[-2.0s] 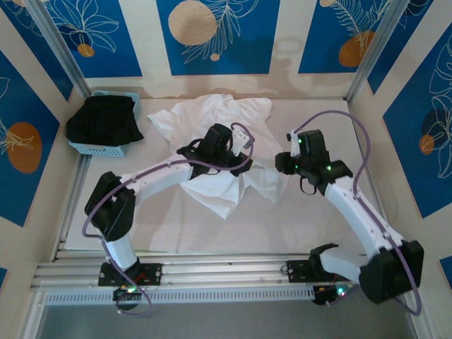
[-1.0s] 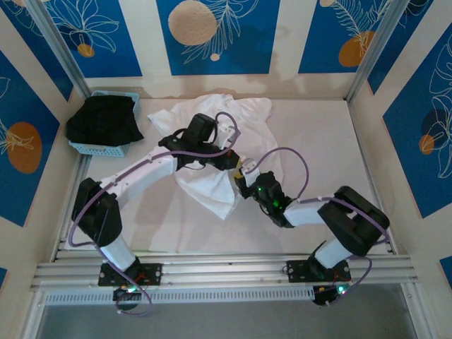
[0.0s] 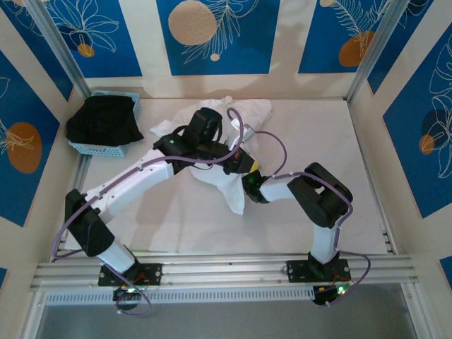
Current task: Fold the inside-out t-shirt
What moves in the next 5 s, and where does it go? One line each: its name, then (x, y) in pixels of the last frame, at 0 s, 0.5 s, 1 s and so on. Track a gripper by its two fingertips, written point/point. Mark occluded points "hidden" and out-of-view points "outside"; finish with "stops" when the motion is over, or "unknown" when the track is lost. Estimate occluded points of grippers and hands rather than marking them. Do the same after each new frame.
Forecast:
white t-shirt: (220, 145) (225, 155) (225, 160) (220, 162) (222, 159) (224, 156) (224, 160) (224, 165) (224, 169) stops
robot's left gripper: (258, 167)/(258, 167) (269, 158)/(269, 158) (276, 137)/(276, 137) (228, 118)/(228, 118) (179, 130)/(180, 130) (191, 145)/(191, 145) (170, 170)/(175, 169) (199, 154)/(212, 154) (221, 141)/(221, 141) (181, 139)/(184, 138) (190, 157)/(204, 156)
robot's right gripper: (230, 165)/(240, 160) (225, 164)/(241, 158) (224, 160)/(242, 155) (239, 163)/(239, 163) (242, 155)/(242, 155) (226, 127)/(226, 127) (236, 128)/(237, 128) (234, 134)/(234, 134) (235, 135)/(235, 134) (248, 130)/(248, 130) (241, 138)/(241, 138)

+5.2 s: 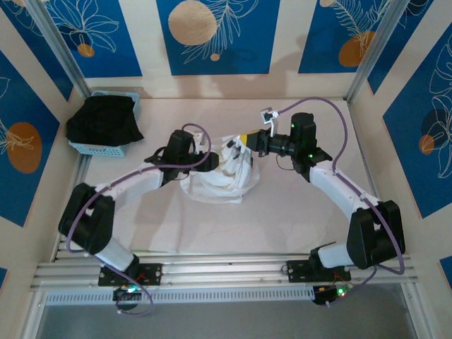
white t-shirt: (222, 169) (224, 156) (203, 155) (197, 148) (196, 153) (198, 154) (210, 155) (224, 165) (230, 174) (226, 176) (223, 177)
robot's left gripper: (206, 159)/(217, 159) (184, 123)/(184, 123) (179, 96)/(179, 95) (178, 80)/(178, 80) (185, 98)/(185, 98) (186, 98)/(186, 98) (171, 102)/(171, 102) (167, 150)/(180, 150) (210, 168)/(223, 174) (221, 155)/(221, 155) (224, 143)/(224, 143)
robot's right gripper: (242, 137)/(242, 136) (274, 116)/(274, 116) (258, 163)/(258, 163) (249, 181)/(258, 178) (223, 150)/(234, 144) (208, 147)/(213, 145) (248, 115)/(248, 115) (239, 134)/(239, 134) (238, 135)/(238, 135) (250, 134)/(252, 134) (247, 157)/(256, 152)

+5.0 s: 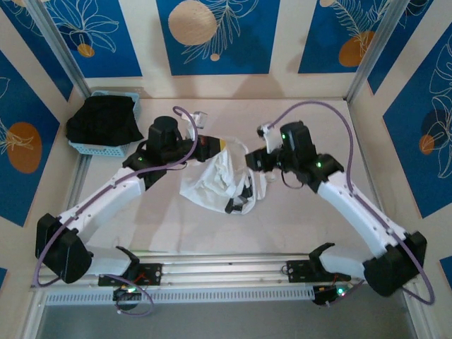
white t-shirt: (223, 177) (223, 176) (224, 172) (226, 171) (228, 175) (231, 166) (243, 157) (247, 167) (245, 175) (240, 173) (234, 177)
robot's left gripper: (224, 143)/(224, 143) (225, 136)/(225, 136) (210, 125)/(210, 125) (200, 115)/(202, 115) (201, 154)/(214, 158) (222, 164)/(222, 164) (245, 123)/(245, 123) (218, 136)/(218, 136) (212, 135)/(212, 135) (197, 136)/(197, 136) (170, 175)/(177, 173)
robot's right gripper: (247, 156)/(257, 151) (230, 183)/(235, 179) (242, 158)/(242, 158) (245, 130)/(245, 130) (239, 132)/(239, 132) (244, 126)/(245, 126) (268, 63)/(268, 62) (239, 142)/(249, 140) (238, 186)/(244, 183) (254, 167)/(254, 167) (250, 144)/(250, 144)

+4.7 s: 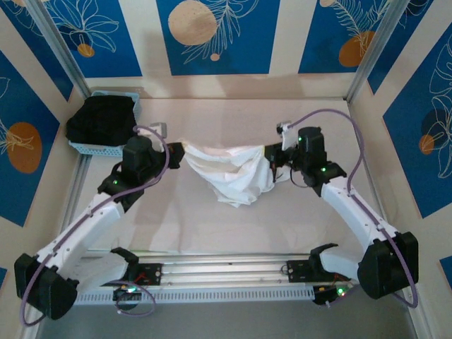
white t-shirt: (237, 171) (233, 182) (233, 181) (234, 180) (234, 179) (232, 181) (230, 182) stops
robot's left gripper: (181, 144)/(182, 144) (178, 177)/(192, 178) (214, 179)/(227, 185) (223, 173)/(223, 173) (224, 163)/(224, 163) (222, 164)/(222, 164) (201, 151)/(201, 152) (199, 163)/(209, 168) (225, 170)/(230, 173) (229, 169)/(231, 171) (229, 170)/(232, 172)
robot's right gripper: (263, 148)/(264, 148) (242, 155)/(242, 155) (241, 155)/(241, 155) (252, 147)/(253, 147) (246, 169)/(257, 163) (240, 180)/(250, 174) (238, 170)/(238, 170) stops

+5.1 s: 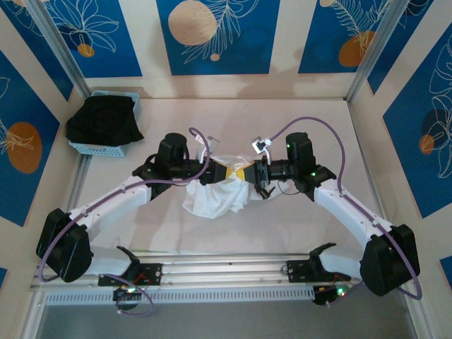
robot's left gripper: (230, 170)/(232, 172) (230, 169)/(230, 169) (235, 162)/(235, 162) (246, 170)/(246, 170) (216, 170)/(228, 173) (226, 167)/(226, 167) (209, 137)/(209, 137) (213, 145)/(213, 145) (207, 146)/(207, 146) (193, 155)/(204, 157) (213, 177)/(221, 182)
robot's right gripper: (237, 172)/(237, 172) (238, 171)/(240, 170) (249, 164)/(258, 159) (245, 178)/(248, 176) (260, 205)/(260, 205) (259, 200)/(260, 200) (242, 206)/(247, 201) (225, 188)/(234, 177) (229, 170)/(230, 170) (229, 172)/(230, 172) (233, 170)/(233, 169)

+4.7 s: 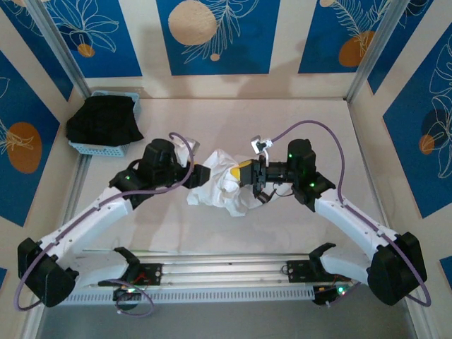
robot's left gripper: (197, 165)/(209, 170) (221, 180)/(224, 182) (211, 178)/(211, 178) (216, 176)/(216, 176) (218, 172)/(218, 172) (218, 172)/(218, 172) (212, 170)/(215, 172) (213, 182)/(221, 188) (221, 186)/(224, 189) (228, 182)/(232, 184) (232, 180)/(232, 180)
robot's right gripper: (232, 171)/(232, 170) (233, 170)/(233, 170) (248, 166)/(248, 166) (240, 163)/(245, 161) (241, 180)/(248, 171) (231, 187)/(235, 180) (236, 172)/(236, 172) (235, 164)/(235, 164) stops

